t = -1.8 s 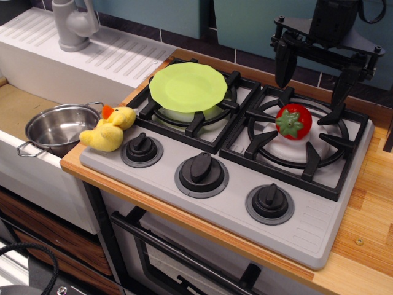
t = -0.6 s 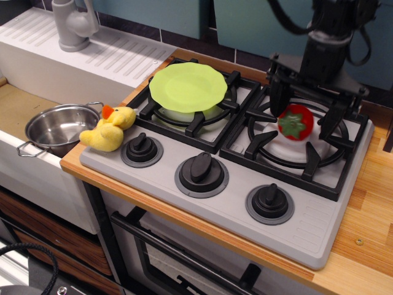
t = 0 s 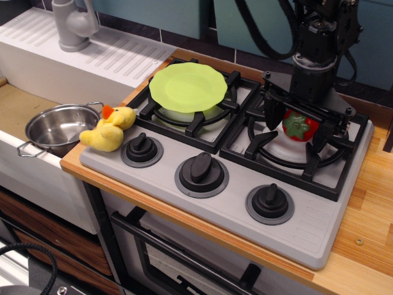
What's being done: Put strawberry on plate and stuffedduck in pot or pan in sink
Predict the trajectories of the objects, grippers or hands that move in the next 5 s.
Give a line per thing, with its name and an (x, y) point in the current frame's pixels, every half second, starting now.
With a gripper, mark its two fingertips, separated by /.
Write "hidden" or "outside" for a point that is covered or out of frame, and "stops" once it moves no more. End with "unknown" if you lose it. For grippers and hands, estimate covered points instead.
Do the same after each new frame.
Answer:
red toy strawberry: (300, 124) (303, 124) (305, 123) (304, 123) (303, 112) (296, 91) (272, 73) (232, 73) (203, 74) (189, 69) (195, 72)
black robot gripper: (271, 129)/(316, 152) (274, 129)/(320, 151) (279, 129)/(320, 149) (278, 129)/(316, 149) (276, 118)/(317, 137) (269, 98)/(310, 116) (247, 80)/(284, 96) (211, 80)/(242, 95) (183, 82)/(211, 96) (170, 78)/(195, 92) (171, 83)/(200, 99)

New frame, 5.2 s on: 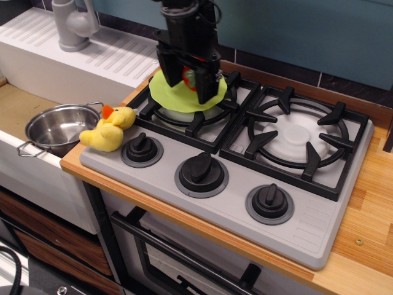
red toy strawberry: (198, 74) (215, 78) (211, 79) stops
black robot gripper: (172, 86)/(203, 103) (179, 72)/(212, 89) (187, 43)/(223, 60) (162, 41)/(198, 59) (138, 39)/(173, 59) (114, 52)/(150, 72) (90, 74)/(128, 93) (85, 94)/(123, 113) (88, 104)/(126, 122) (93, 111)/(131, 128) (98, 118)/(136, 135)

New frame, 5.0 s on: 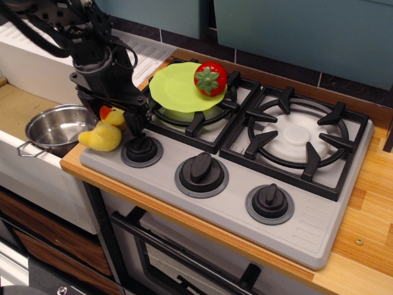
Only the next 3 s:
yellow stuffed duck: (106, 130) (106, 133) (105, 136) (80, 118) (56, 100) (43, 103) (52, 115)
black robot gripper: (98, 118)/(136, 135) (103, 121)/(135, 136) (107, 124)/(133, 136) (84, 105)/(109, 118) (61, 85)/(84, 100) (49, 87)/(70, 101) (56, 100)/(76, 111)

